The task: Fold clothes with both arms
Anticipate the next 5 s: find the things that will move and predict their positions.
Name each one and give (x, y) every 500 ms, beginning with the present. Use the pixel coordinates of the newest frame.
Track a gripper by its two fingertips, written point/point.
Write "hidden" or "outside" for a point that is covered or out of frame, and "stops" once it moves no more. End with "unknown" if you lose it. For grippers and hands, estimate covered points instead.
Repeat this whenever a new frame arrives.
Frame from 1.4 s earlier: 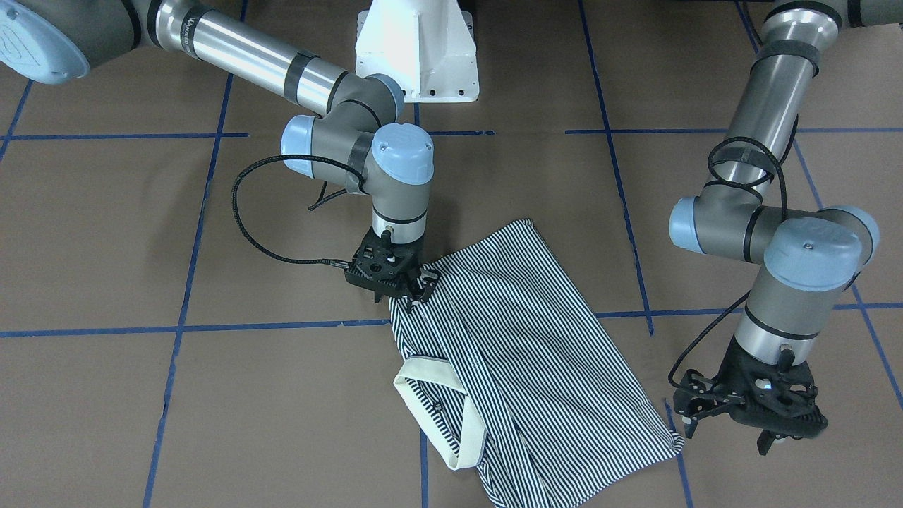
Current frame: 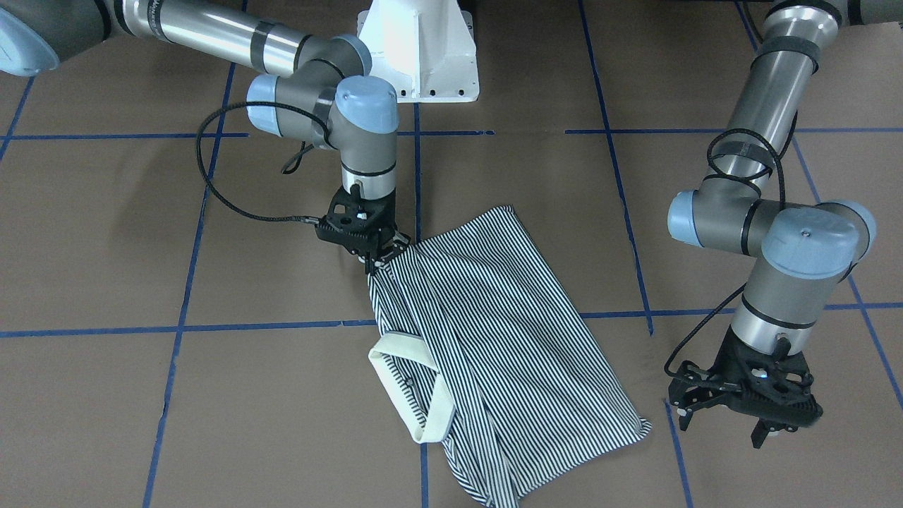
striped shirt with white collar: (498, 356) (472, 327) (446, 299) (420, 271) stops
robot's left gripper: (751, 443)/(684, 427) (744, 440)/(678, 423) (743, 440)/(676, 423) (737, 437)/(671, 420) (731, 435)/(665, 418) (727, 433)/(663, 417) (729, 430)/(665, 415) (731, 430)/(667, 414) (730, 428)/(666, 413) (728, 426)/(665, 411) (722, 424)/(660, 409)
robot's right gripper: (373, 272)/(372, 271) (348, 187)/(347, 187) (345, 166)/(343, 166) (365, 157)/(337, 156) (382, 146)/(337, 155) (384, 144)/(349, 155) (384, 144)/(358, 154) (384, 151)/(363, 160) (385, 154)/(369, 160) (382, 157)/(372, 160) (379, 160)/(378, 160)

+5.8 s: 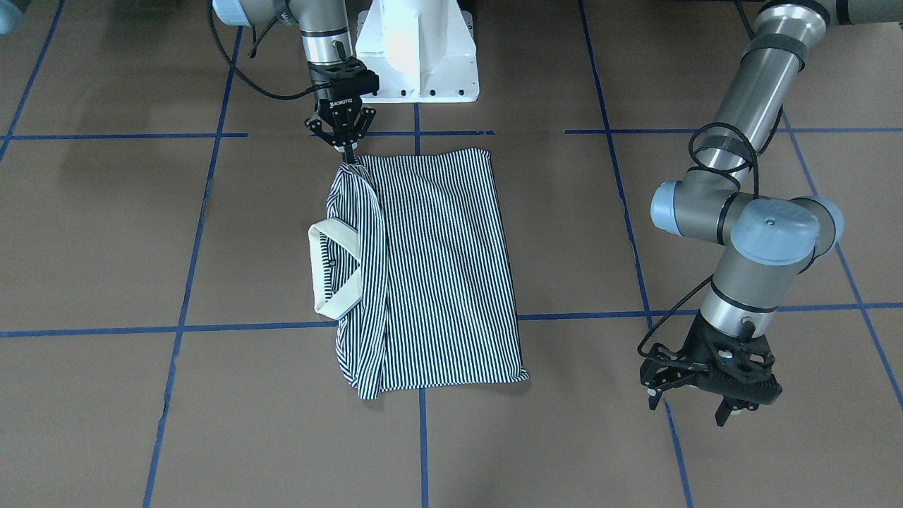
robot's left gripper: (715, 422)/(653, 406) (714, 421)/(652, 406) (708, 419)/(647, 403) (699, 415)/(639, 399) (680, 407)/(622, 392) (680, 404)/(622, 389) stops
robot's right gripper: (351, 163)/(351, 163) (331, 157)/(330, 157) (344, 149)/(324, 152) (368, 156)/(320, 166) (383, 172)/(345, 182) (370, 175)/(353, 179) (366, 169)/(354, 173) (361, 171)/(349, 174) (354, 173)/(354, 173) (330, 172)/(330, 172) (320, 167)/(317, 167)

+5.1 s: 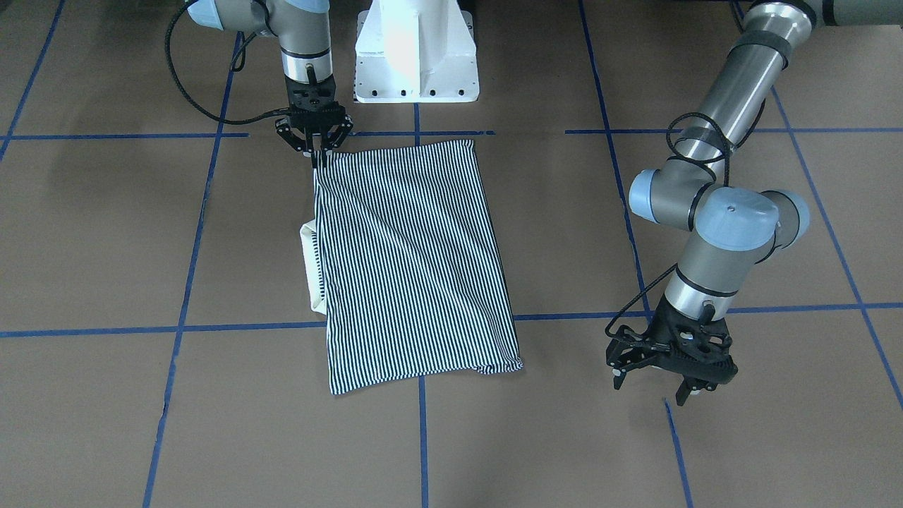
robot's left gripper: (675, 401)/(617, 386) (645, 382)/(590, 367) (559, 269)/(514, 253) (500, 191)/(466, 184) (483, 170)/(466, 170) (474, 142)/(456, 143) (472, 138)/(454, 138) (473, 140)/(456, 141) stops
robot's right gripper: (325, 165)/(316, 166) (346, 160)/(306, 168) (329, 168)/(282, 180) (307, 191)/(261, 197) (304, 195)/(259, 200) stops

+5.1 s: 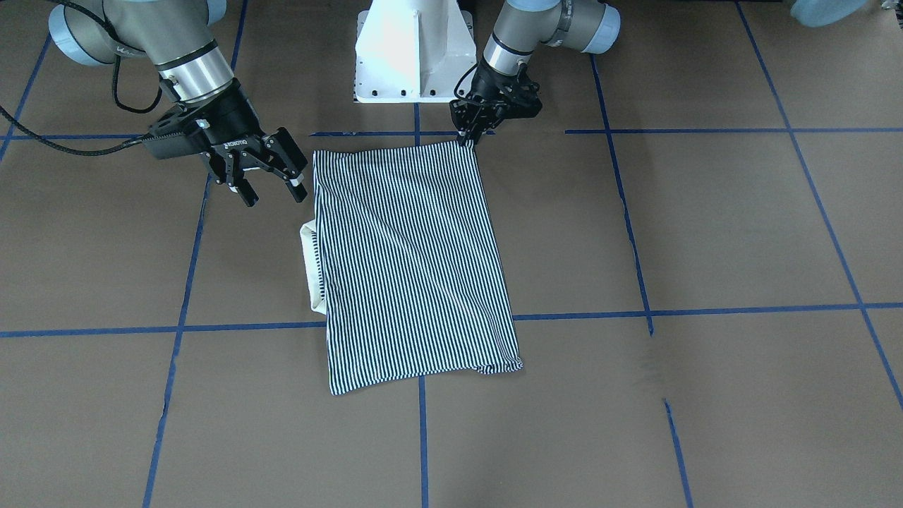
robot's left gripper: (471, 144)/(459, 144) (464, 144)/(463, 144) (462, 143)/(462, 143) (457, 142)/(456, 142) stops
robot's right gripper: (302, 200)/(257, 205) (302, 200)/(257, 205) (313, 198)/(272, 198) (348, 178)/(316, 168) (366, 164)/(335, 152) (362, 169)/(335, 157) (360, 166)/(334, 154) (357, 168)/(332, 156) (356, 168)/(332, 157) (351, 168)/(340, 163) (347, 168)/(344, 166)

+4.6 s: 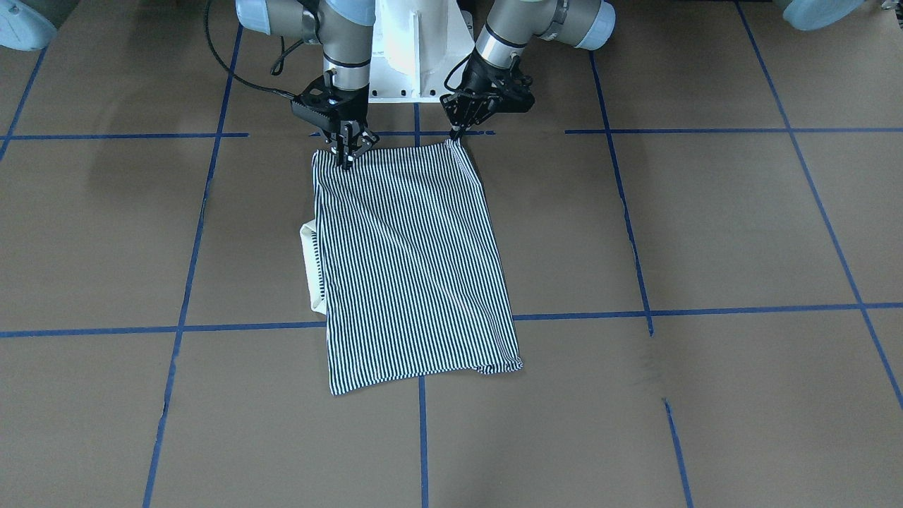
striped shirt with white collar: (411, 265) (411, 265) (411, 265) (411, 265) (411, 265) (410, 265) (409, 263) (409, 257) (405, 210) (405, 194) (407, 220)
robot's left gripper: (453, 140)/(453, 140) (453, 140)/(452, 140) (453, 140)/(452, 140) (453, 140)/(453, 140) (453, 140)/(453, 140) (453, 139)/(453, 139) (452, 139)/(452, 139) (446, 126)/(446, 126) (451, 58)/(450, 58) (463, 88)/(462, 88) (481, 176)/(481, 176)
robot's right gripper: (350, 168)/(341, 164) (349, 170)/(341, 166) (357, 173)/(324, 159) (360, 171)/(322, 155) (356, 172)/(324, 158) (352, 172)/(330, 162) (344, 169)/(342, 168) (355, 158)/(353, 158) (343, 98)/(341, 97) (344, 119)/(342, 118) (361, 197)/(359, 196)

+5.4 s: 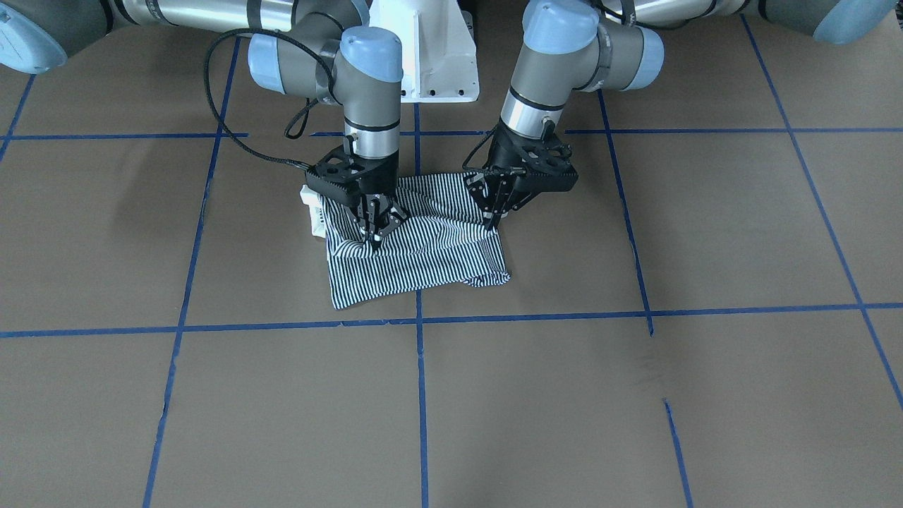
robot's left gripper: (489, 227)/(488, 227) (496, 247)/(496, 247) (505, 250)/(491, 250) (528, 251)/(481, 246) (529, 251)/(479, 244) (532, 252)/(482, 246) (573, 268)/(521, 255) (584, 270)/(531, 256) (580, 270)/(527, 258) (540, 272)/(491, 266) (521, 265)/(473, 259)
robot's right gripper: (374, 247)/(373, 246) (370, 277)/(368, 276) (375, 287)/(366, 284) (421, 273)/(377, 266) (428, 251)/(379, 253) (422, 246)/(374, 251) (419, 255)/(369, 259) (418, 299)/(367, 301) (407, 352)/(350, 350) (400, 360)/(340, 359) (390, 355)/(330, 354)

